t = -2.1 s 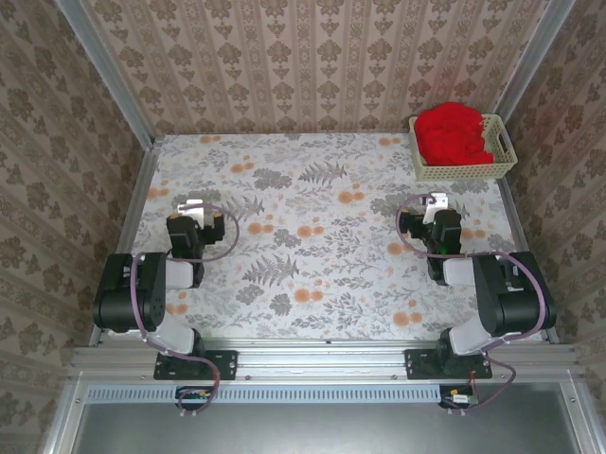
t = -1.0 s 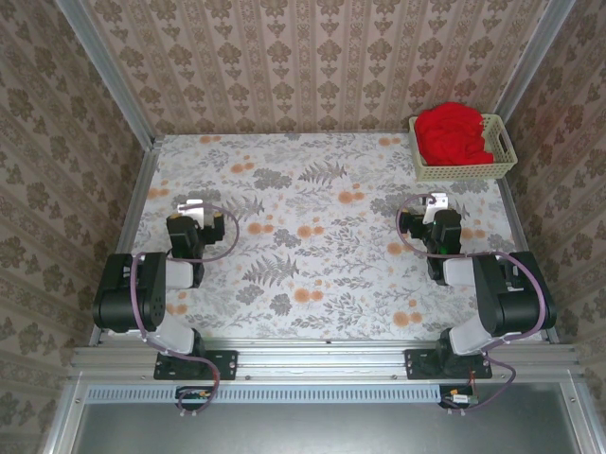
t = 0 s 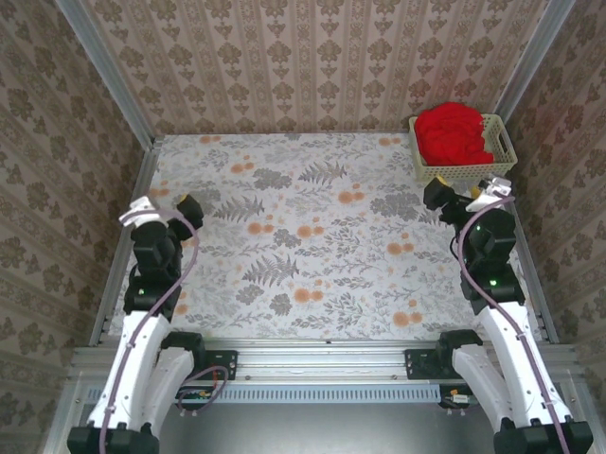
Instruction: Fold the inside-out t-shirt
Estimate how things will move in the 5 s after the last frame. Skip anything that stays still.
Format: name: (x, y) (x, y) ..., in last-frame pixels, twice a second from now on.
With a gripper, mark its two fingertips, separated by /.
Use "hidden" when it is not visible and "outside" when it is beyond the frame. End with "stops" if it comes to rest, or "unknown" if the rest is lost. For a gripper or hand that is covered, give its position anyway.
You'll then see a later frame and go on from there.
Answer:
red t-shirt: (451, 137) (451, 137) (451, 137) (451, 137) (450, 137) (445, 135) (445, 127) (450, 116) (435, 93) (315, 151) (305, 208)
robot's left gripper: (152, 216)/(184, 198) (194, 226)/(224, 212) (219, 215)/(251, 210) (224, 211)/(256, 207) (229, 210)/(261, 206) (227, 207)/(259, 203) (220, 201)/(253, 197) (217, 205)/(250, 201) (216, 207)/(249, 204) (209, 215)/(242, 211) (221, 230)/(253, 227)
robot's right gripper: (438, 177)/(471, 188) (421, 159)/(455, 171) (435, 132)/(467, 141) (442, 140)/(472, 147) (443, 147)/(461, 151) (445, 143)/(446, 143) (446, 111)/(447, 111) (459, 84)/(460, 84) (451, 31)/(453, 31) (327, 70)/(328, 70) (351, 195)/(375, 195)

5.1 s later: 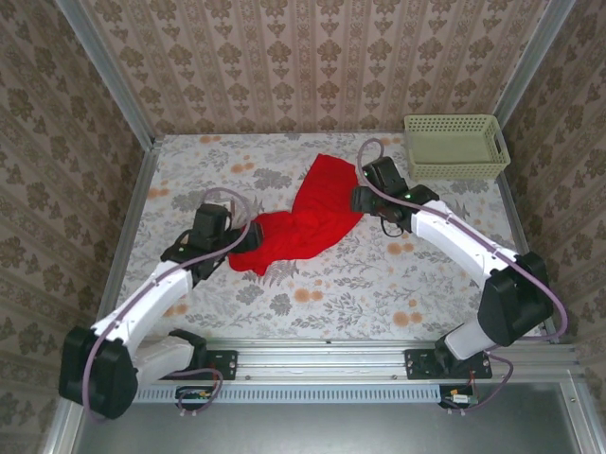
red t-shirt: (303, 219) (298, 220) (293, 220) (292, 222) (309, 229) (319, 234) (320, 234) (320, 223) (318, 200) (317, 177) (322, 182)
robot's left gripper: (224, 234)/(255, 230) (238, 247)/(261, 243) (252, 234)/(256, 234) (224, 179)/(225, 179) (241, 197)/(241, 197) (241, 239)/(242, 239) (241, 238)/(241, 238) (228, 221)/(228, 220) (223, 222)/(224, 222) (238, 157)/(238, 156) (238, 95)/(238, 95)
robot's right gripper: (357, 199)/(383, 201) (308, 198)/(333, 197) (312, 207)/(319, 206) (346, 156)/(347, 156) (364, 214)/(371, 215) (350, 189)/(372, 191) (354, 198)/(370, 197) (376, 168)/(377, 168) (405, 203)/(406, 203) (414, 138)/(415, 139) (456, 98)/(457, 99)

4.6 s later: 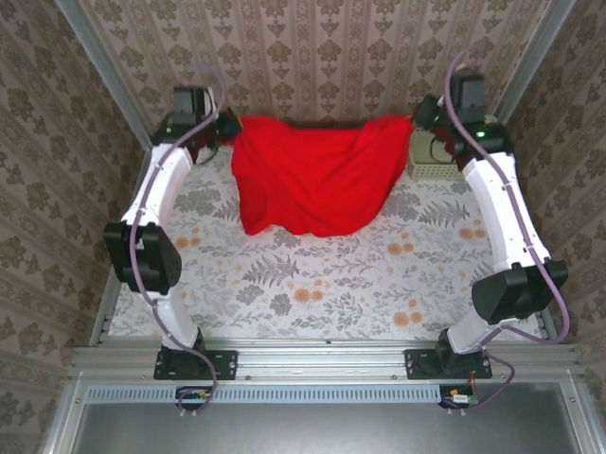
red t-shirt: (317, 172) (323, 184) (329, 197) (329, 199) (322, 201) (317, 208) (313, 217) (311, 236) (312, 254) (309, 252) (308, 251)
robot's left gripper: (238, 128)/(239, 127) (242, 113)/(243, 113) (227, 228)/(248, 218) (248, 208)/(268, 200) (240, 210)/(243, 209) (227, 192)/(228, 192) (225, 210)/(225, 209) (196, 219)/(196, 219) (193, 219)/(193, 219) (209, 206)/(236, 193) (235, 222)/(248, 218)
robot's right gripper: (426, 110)/(427, 110) (448, 124)/(449, 124) (366, 249)/(373, 248) (381, 204)/(403, 208) (365, 231)/(386, 234) (314, 263)/(334, 261) (345, 199)/(364, 200) (380, 246)/(388, 247) (376, 193)/(395, 198) (369, 182)/(387, 185) (363, 192)/(373, 194)

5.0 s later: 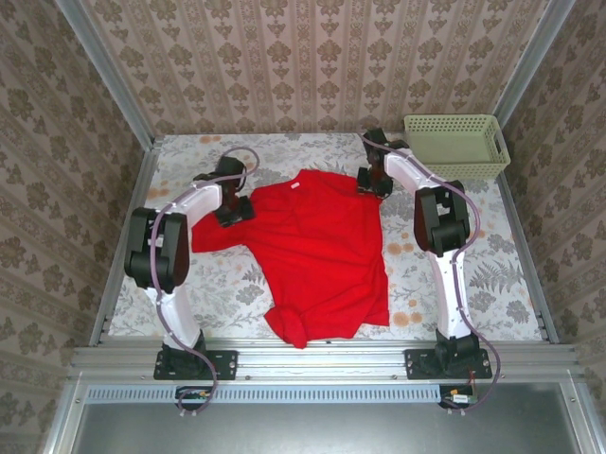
red t-shirt: (308, 251) (310, 253) (313, 225) (315, 203) stops
robot's left gripper: (235, 222)/(248, 218) (229, 210)/(230, 210) (236, 175)/(237, 175) (223, 178)/(247, 171) (249, 252)/(274, 249) (260, 256)/(276, 254) (256, 254)/(274, 255) (263, 256)/(284, 260) (274, 255)/(277, 255) (259, 266)/(259, 266) (237, 283)/(248, 282)
robot's right gripper: (363, 192)/(373, 194) (399, 194)/(400, 195) (399, 155)/(400, 156) (390, 167)/(413, 170) (355, 255)/(376, 255) (347, 259)/(355, 260) (352, 244)/(353, 244) (357, 258)/(367, 258) (356, 268)/(368, 268) (346, 272)/(352, 272) (356, 268)/(358, 268)

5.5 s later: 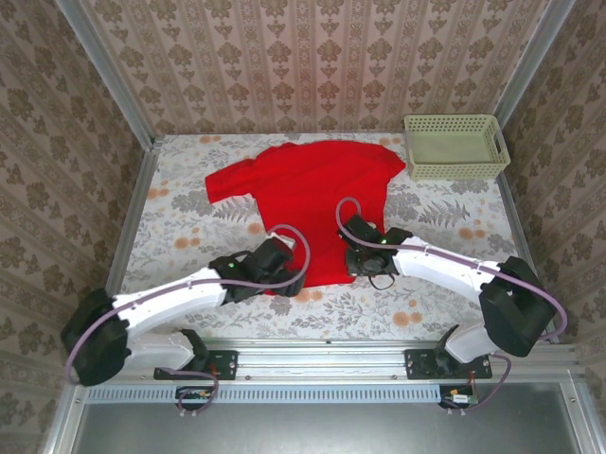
red t-shirt: (314, 204) (314, 204) (314, 204) (315, 204) (316, 202) (317, 200) (319, 196) (322, 191) stops
robot's left gripper: (270, 267)/(296, 277) (285, 281)/(300, 292) (292, 279)/(292, 279) (287, 243)/(287, 243) (289, 236)/(290, 236) (289, 232)/(289, 232) (287, 219)/(287, 219) (296, 202)/(296, 202) (278, 197)/(279, 198) (294, 205)/(294, 205) (325, 189)/(326, 189)
robot's right gripper: (355, 265)/(360, 265) (360, 262)/(374, 263) (362, 266)/(378, 267) (323, 276)/(341, 273) (292, 278)/(308, 271) (289, 266)/(306, 257) (303, 233)/(322, 225) (309, 206)/(328, 200) (326, 220)/(345, 215) (324, 207)/(344, 204) (305, 186)/(335, 187)

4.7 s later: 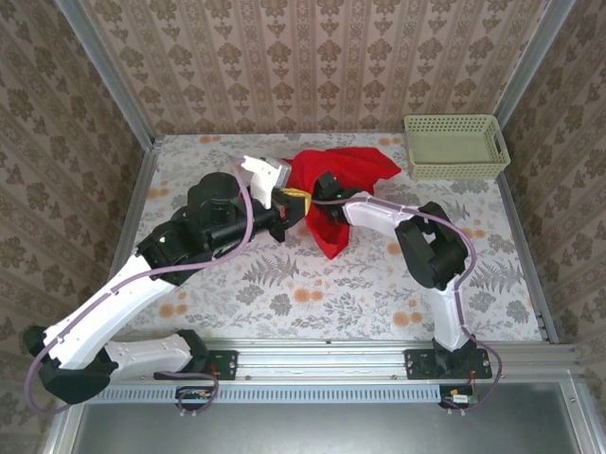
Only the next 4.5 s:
red t-shirt: (326, 188) (321, 190) (316, 193) (309, 214) (301, 241) (302, 253) (307, 257) (306, 255) (298, 260) (303, 263)
robot's left gripper: (309, 198)/(309, 198) (325, 178)/(325, 178) (310, 163)/(310, 163) (234, 136)/(234, 136) (216, 186)/(216, 185) (218, 221)/(236, 216) (268, 239)/(293, 241) (290, 230)/(293, 230) (258, 237)/(259, 237) (264, 242)/(288, 241)
robot's right gripper: (312, 189)/(331, 188) (311, 191)/(341, 192) (319, 193)/(332, 193) (327, 218)/(328, 218) (316, 256)/(317, 256) (314, 253)/(315, 252) (311, 249)/(312, 249) (309, 251)/(309, 250) (308, 247)/(309, 246) (329, 253)/(341, 249)

